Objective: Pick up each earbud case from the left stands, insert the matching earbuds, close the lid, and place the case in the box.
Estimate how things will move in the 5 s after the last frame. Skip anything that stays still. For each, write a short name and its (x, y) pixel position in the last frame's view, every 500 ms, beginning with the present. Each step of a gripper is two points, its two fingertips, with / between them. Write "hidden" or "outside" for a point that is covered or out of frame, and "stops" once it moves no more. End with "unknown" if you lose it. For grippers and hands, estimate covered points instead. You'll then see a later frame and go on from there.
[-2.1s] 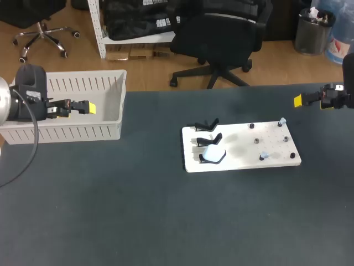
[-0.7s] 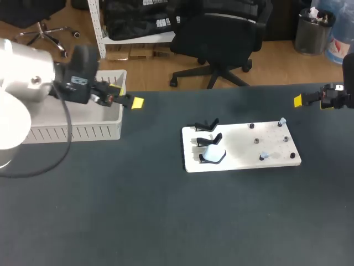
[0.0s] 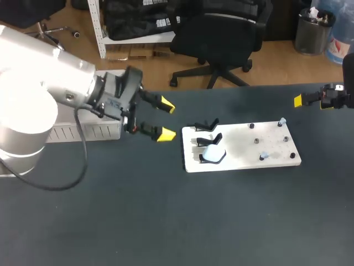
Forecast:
light blue earbud case: (213, 154) (213, 154) (213, 154) (213, 154) (213, 154) (213, 154) (213, 152) (213, 151) (213, 149) (212, 133) (210, 117)
robot's left gripper: (172, 109)/(173, 133) (186, 127)/(182, 146) (190, 140)/(188, 151) (199, 146)/(197, 158) (206, 148)/(205, 161) (209, 149)/(209, 160) (211, 149)/(211, 159) (213, 148)/(213, 158) (213, 150)/(213, 156) (209, 131)/(209, 138) (210, 117)/(210, 123)

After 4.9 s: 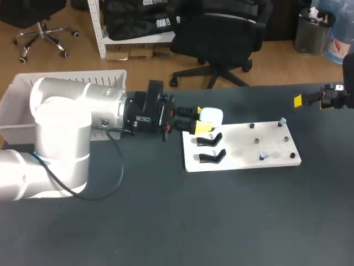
robot's right gripper: (297, 104)/(322, 106) (297, 104)/(322, 106) (297, 104)/(322, 106) (291, 108)/(314, 107) (274, 120)/(296, 112) (254, 125)/(277, 115) (231, 128)/(255, 118) (215, 129)/(239, 120) (214, 126)/(238, 119) (214, 124)/(238, 117) (215, 116)/(238, 109)

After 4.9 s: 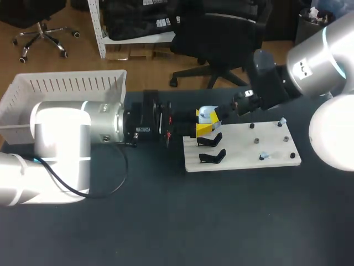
robot's right gripper: (214, 119)/(238, 113) (241, 103)/(266, 94) (272, 113)/(299, 99) (271, 124)/(295, 111) (279, 122)/(292, 116) (282, 124)/(293, 119) (281, 126)/(292, 122) (281, 125)/(288, 122) (282, 125)/(287, 123) (283, 121)/(287, 119) (274, 108)/(280, 106)

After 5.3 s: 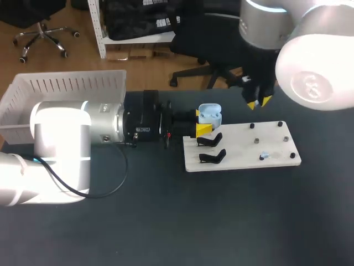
light blue earbud: (257, 104) (243, 105) (229, 106) (217, 106) (214, 107) (211, 107) (210, 107) (210, 108) (211, 110) (212, 111) (213, 112)
robot's right gripper: (256, 105)/(262, 103) (246, 112)/(253, 110) (223, 112)/(231, 112) (215, 108)/(222, 109) (213, 104)/(220, 106) (210, 106)/(216, 109) (210, 110)/(216, 112) (210, 111)/(216, 113) (211, 111)/(217, 113) (212, 112)/(218, 114) (213, 113)/(219, 115)

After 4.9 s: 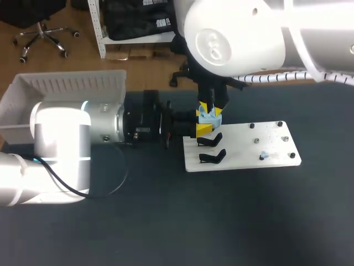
robot's right gripper: (213, 113)/(219, 115) (213, 115)/(219, 118) (212, 102)/(229, 109) (248, 117)/(270, 122) (263, 144)/(283, 149) (259, 153)/(282, 156) (262, 154)/(278, 155) (263, 155)/(276, 157) (263, 157)/(274, 158) (263, 157)/(273, 158) (265, 157)/(271, 158)

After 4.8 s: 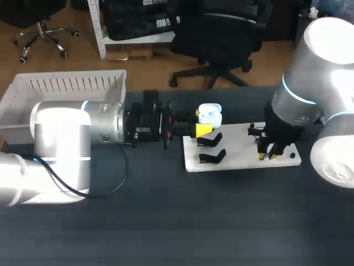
light blue earbud: (265, 156) (266, 156) (272, 144) (266, 112) (246, 95) (219, 96) (215, 98) (211, 104) (206, 109) stops
robot's right gripper: (264, 157)/(271, 158) (265, 156)/(271, 157) (270, 144)/(276, 145) (274, 112)/(281, 113) (244, 95)/(251, 95) (215, 97)/(222, 97) (215, 96)/(222, 96) (209, 105)/(216, 104) (204, 111)/(211, 109) stops

